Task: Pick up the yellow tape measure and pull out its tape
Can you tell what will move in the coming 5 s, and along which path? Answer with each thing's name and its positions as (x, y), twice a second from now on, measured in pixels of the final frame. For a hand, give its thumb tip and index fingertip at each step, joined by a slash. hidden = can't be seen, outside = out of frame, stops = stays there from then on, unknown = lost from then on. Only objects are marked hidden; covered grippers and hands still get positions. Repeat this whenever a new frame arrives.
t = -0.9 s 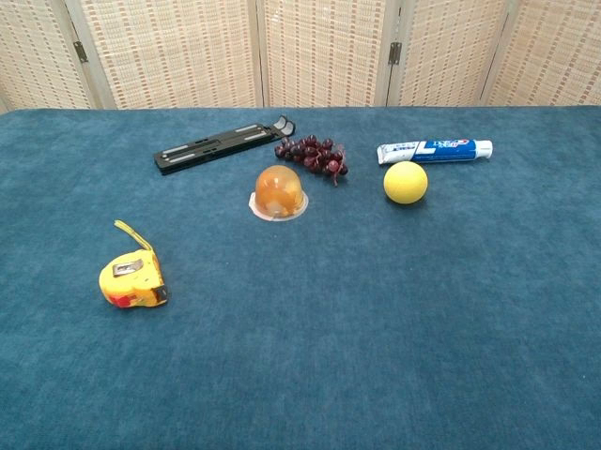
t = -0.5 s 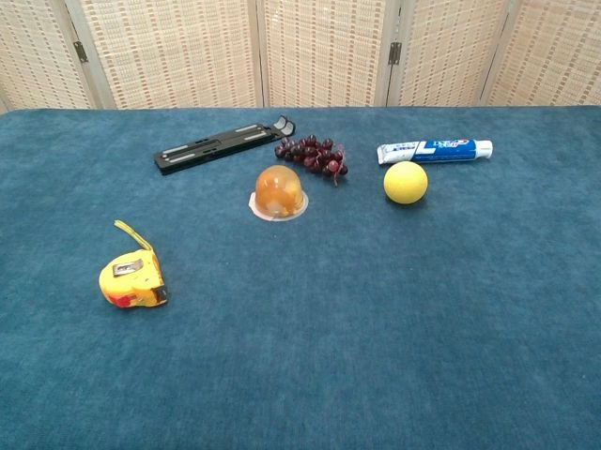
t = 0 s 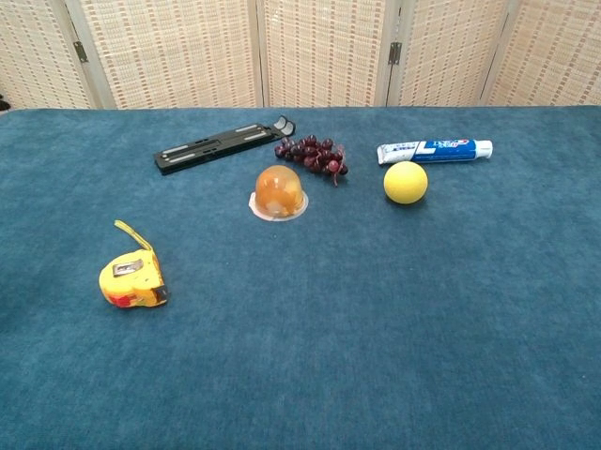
yellow tape measure: (133, 278) (133, 278) (133, 278) (133, 278) (124, 284) (124, 283) (126, 282) (128, 280) (146, 248) (170, 187) (216, 143)
left robot hand: outside (67, 253)/(143, 176) (104, 285)/(182, 224) (120, 303)/(196, 254) (83, 307)/(152, 263) (89, 304)/(156, 248) (92, 300)/(151, 252) (96, 299)/(146, 258) (115, 268)/(160, 226) (141, 210)/(182, 163) (185, 167)/(226, 117)

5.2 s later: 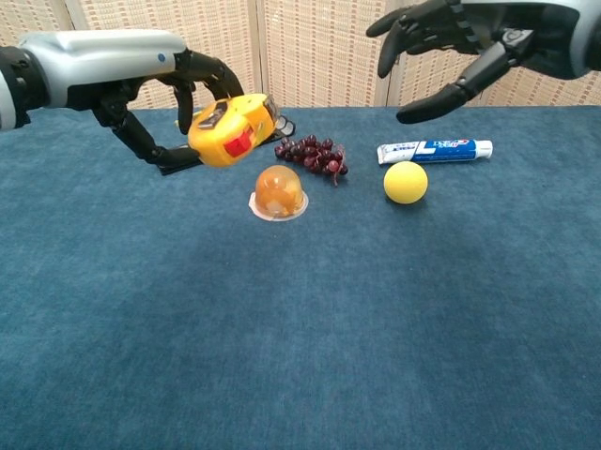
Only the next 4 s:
yellow tape measure: (232, 128) (254, 127) (262, 133) (261, 140) (252, 146) (249, 148) (239, 150) (222, 154) (199, 173)
left robot hand: (200, 153)/(240, 101) (221, 153)/(261, 99) (231, 157)/(272, 105) (230, 164)/(269, 112) (221, 169)/(260, 120) (219, 171)/(255, 121) (208, 173)/(243, 125) (190, 179)/(223, 131) (163, 197)/(196, 152)
right robot hand: (397, 117)/(381, 76) (327, 115)/(323, 85) (305, 131)/(305, 104) (300, 142)/(302, 114) (300, 148)/(307, 120) (301, 140)/(311, 119) (310, 129)/(320, 113) (323, 114)/(333, 103) (407, 91)/(415, 80)

